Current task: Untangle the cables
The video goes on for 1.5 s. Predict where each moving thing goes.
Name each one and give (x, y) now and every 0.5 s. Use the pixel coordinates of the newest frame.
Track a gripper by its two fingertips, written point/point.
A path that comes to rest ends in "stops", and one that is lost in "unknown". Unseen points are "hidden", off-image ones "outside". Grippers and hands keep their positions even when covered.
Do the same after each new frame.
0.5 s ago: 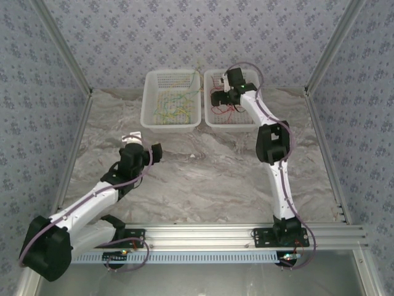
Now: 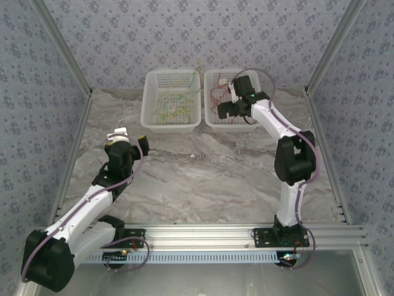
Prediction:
robot's left gripper: (118, 142)/(141, 137) (105, 148)/(128, 142) (103, 152)/(126, 147) (112, 149)/(132, 147)
robot's right gripper: (223, 112)/(243, 109) (241, 132)/(263, 129) (259, 149)/(283, 148) (263, 147)/(284, 147)

